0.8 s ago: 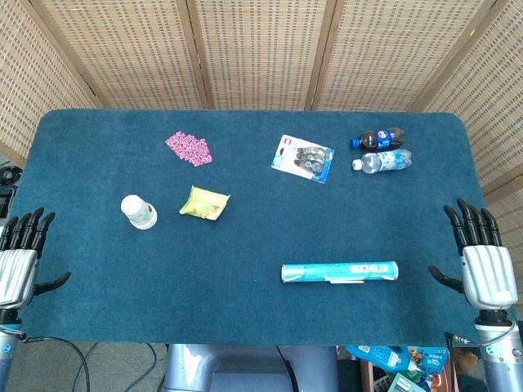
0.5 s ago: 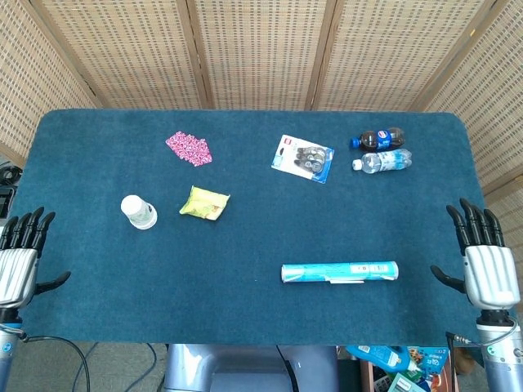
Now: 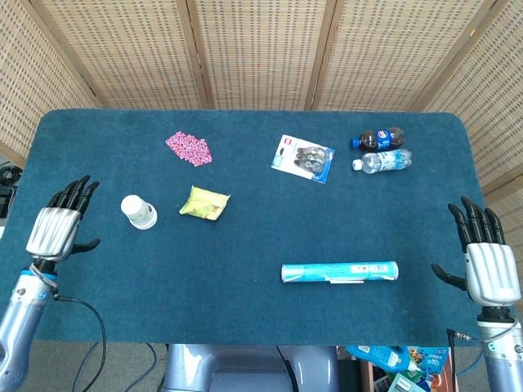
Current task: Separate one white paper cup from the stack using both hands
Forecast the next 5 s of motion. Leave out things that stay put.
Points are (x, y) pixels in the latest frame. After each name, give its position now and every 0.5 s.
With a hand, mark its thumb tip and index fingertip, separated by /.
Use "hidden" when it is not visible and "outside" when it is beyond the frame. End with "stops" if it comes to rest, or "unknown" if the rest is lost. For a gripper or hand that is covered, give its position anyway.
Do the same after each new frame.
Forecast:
white paper cup: (138, 212) (138, 212) (141, 210) (149, 205) (199, 211) (256, 216) (284, 220) (291, 222) stops
stack of white paper cups: (141, 213) (141, 213) (144, 212) (152, 207) (205, 213) (261, 219) (290, 222) (297, 225) stops
left robot hand: (100, 240)/(99, 182) (125, 220)/(135, 174) (138, 220)/(143, 190) (145, 216)/(147, 188) (195, 223)/(193, 191) (248, 227)/(248, 195) (277, 229)/(276, 198) (285, 231)/(284, 201) (287, 233)/(288, 203) stops
right robot hand: (432, 265)/(449, 204) (436, 263)/(454, 203) (436, 262)/(454, 203) (436, 264)/(452, 204) (421, 255)/(425, 198) (393, 241)/(380, 203) (349, 240)/(331, 215) (322, 243)/(306, 225) (314, 243)/(297, 228) (311, 243)/(296, 231) (312, 244)/(297, 232)

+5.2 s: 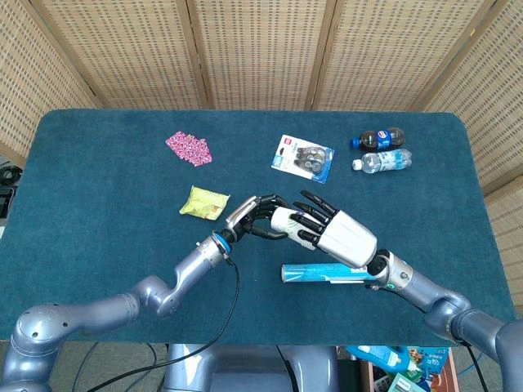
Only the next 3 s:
white paper cup: (293, 225) (270, 210) (215, 191) (162, 194) (148, 207) (143, 214) (142, 215)
stack of white paper cups: (299, 229) (321, 244) (334, 243) (346, 242) (344, 239) stops
left robot hand: (288, 235)/(289, 206) (266, 219)/(266, 192) (212, 201)/(212, 173) (157, 204)/(160, 175) (138, 218)/(146, 181) (124, 227)/(128, 172) (105, 229)/(95, 170)
right robot hand: (312, 244)/(298, 233) (329, 252)/(315, 231) (339, 249)/(327, 231) (343, 247)/(331, 235) (340, 246)/(327, 236) (353, 247)/(335, 223) (387, 248)/(374, 205)

